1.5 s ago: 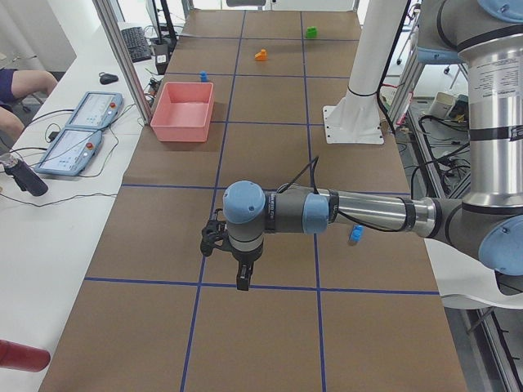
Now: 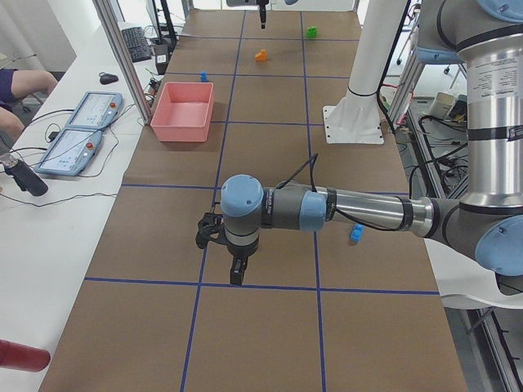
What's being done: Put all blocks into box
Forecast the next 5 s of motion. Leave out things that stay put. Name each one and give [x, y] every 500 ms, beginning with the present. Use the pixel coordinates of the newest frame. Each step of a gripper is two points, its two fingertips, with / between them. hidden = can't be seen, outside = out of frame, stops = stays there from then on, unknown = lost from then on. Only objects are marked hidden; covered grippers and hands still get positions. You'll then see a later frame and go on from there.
orange block: [261, 56] [261, 56] [261, 56] [260, 56] [247, 55] [229, 52] [213, 64] [199, 81] [191, 95] [195, 104] [195, 105]
robot's left gripper: [239, 280]/[246, 251] [239, 281]/[247, 252] [240, 282]/[248, 252] [240, 281]/[248, 252] [239, 279]/[247, 250] [230, 273]/[241, 245] [229, 272]/[240, 244] [229, 272]/[240, 244] [229, 272]/[240, 244] [216, 259]/[229, 232] [216, 232]/[232, 211]
robot's right gripper: [265, 29]/[264, 22] [263, 51]/[264, 44] [264, 58]/[265, 50] [264, 58]/[264, 55] [259, 55]/[259, 52] [235, 52]/[236, 50] [203, 62]/[205, 59] [189, 77]/[191, 73] [189, 87]/[192, 79] [186, 81]/[191, 72] [190, 62]/[196, 53]

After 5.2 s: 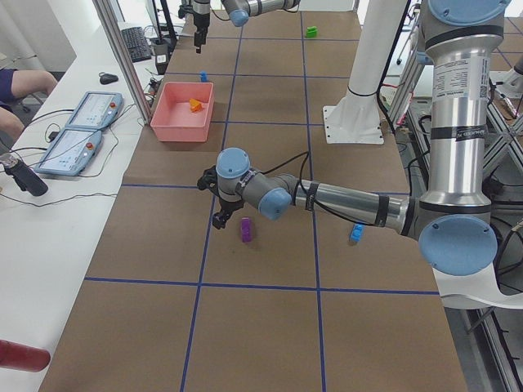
purple block: [246, 229] [246, 229] [246, 229] [247, 230] [248, 230] [248, 229] [234, 196] [219, 162] [207, 138] [202, 134] [197, 130]
robot's left gripper: [222, 226]/[239, 208] [225, 231]/[247, 221] [234, 235]/[257, 228] [239, 235]/[261, 229] [237, 232]/[258, 227] [244, 232]/[252, 229] [240, 212]/[246, 207] [225, 172]/[228, 165] [202, 134]/[204, 128] [183, 117]/[183, 111] [186, 111]/[186, 106]
robot's right gripper: [200, 54]/[204, 45] [229, 35]/[230, 27] [244, 30]/[244, 21] [249, 29]/[249, 20] [249, 29]/[249, 20] [249, 29]/[248, 21] [247, 32]/[246, 23] [237, 38]/[237, 29] [226, 43]/[226, 34] [217, 47]/[217, 38] [212, 53]/[212, 44]

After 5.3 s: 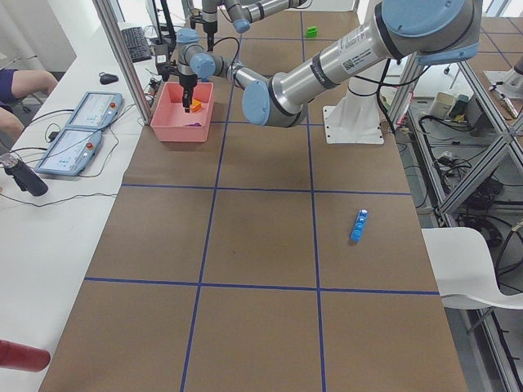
robot's left gripper: [188, 112]/[190, 106] [189, 115]/[194, 103] [190, 115]/[194, 103] [191, 116]/[196, 104] [192, 117]/[196, 105] [196, 120]/[200, 106] [198, 123]/[206, 110] [196, 134]/[206, 122] [197, 136]/[207, 123] [197, 137]/[207, 124] [207, 155]/[217, 141]
robot's right gripper: [212, 56]/[213, 47] [208, 61]/[208, 52] [202, 74]/[203, 65] [201, 81]/[203, 72] [202, 80]/[202, 76] [192, 66]/[193, 63] [181, 60]/[184, 57] [186, 78]/[189, 74] [191, 85]/[194, 80] [189, 80]/[195, 70] [202, 65]/[207, 55]

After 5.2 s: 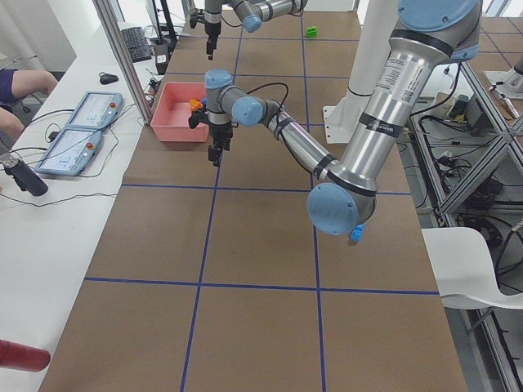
robot's left gripper: [217, 166]/[227, 152] [241, 190]/[251, 174] [261, 204]/[273, 188] [294, 214]/[309, 199] [324, 224]/[341, 210] [341, 232]/[361, 221] [346, 233]/[367, 225] [348, 233]/[370, 226] [349, 235]/[370, 227] stops
robot's right gripper: [212, 60]/[215, 50] [237, 44]/[238, 35] [250, 36]/[251, 27] [256, 33]/[256, 24] stops

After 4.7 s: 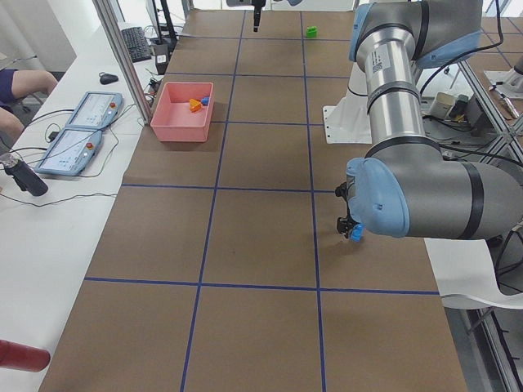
long blue block: [359, 226] [358, 226] [356, 225] [350, 219] [340, 204] [329, 189] [315, 173] [288, 154] [253, 128] [217, 103] [198, 93]
robot's left gripper: [346, 237]/[368, 230] [350, 237]/[367, 231] [352, 237]/[367, 232] [356, 236]/[364, 234] [354, 231]/[361, 227] [347, 208]/[352, 203] [328, 186]/[331, 180] [302, 166]/[305, 160] [272, 134]/[274, 128] [234, 112]/[235, 107] [212, 100]/[214, 96]
robot's right gripper: [257, 32]/[257, 23] [256, 32]/[257, 23] [256, 32]/[257, 23] [256, 32]/[257, 23] [257, 32]/[257, 23] [258, 29]/[258, 20] [263, 23]/[262, 15] [269, 16]/[267, 8] [276, 15]/[273, 7] [280, 18]/[277, 11] [282, 18]/[280, 11]

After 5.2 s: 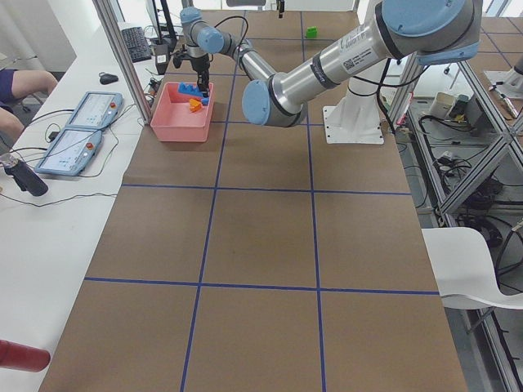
long blue block: [191, 90] [191, 106] [190, 122] [190, 122] [190, 122] hidden hidden hidden hidden hidden hidden
green block: [311, 33] [311, 33] [311, 33] [311, 33] [311, 33] [311, 33] [311, 33] [311, 33] [311, 33] [296, 34] [284, 34]
robot's left gripper: [207, 98]/[208, 93] [199, 104]/[199, 100] [198, 104]/[199, 94] [200, 105]/[205, 92] [198, 135]/[208, 122] [191, 160]/[205, 147] [190, 163]/[204, 150] [190, 163]/[205, 150] [191, 163]/[205, 150] [193, 163]/[208, 150] [188, 178]/[202, 163]
robot's right gripper: [282, 19]/[280, 11] [282, 19]/[279, 12] [281, 20]/[279, 13] [287, 24]/[285, 17] [297, 27]/[294, 20] [308, 30]/[304, 23] [312, 32]/[308, 25] [312, 36]/[307, 30] [312, 37]/[310, 34] [306, 37]/[304, 35] [279, 38]/[278, 36]

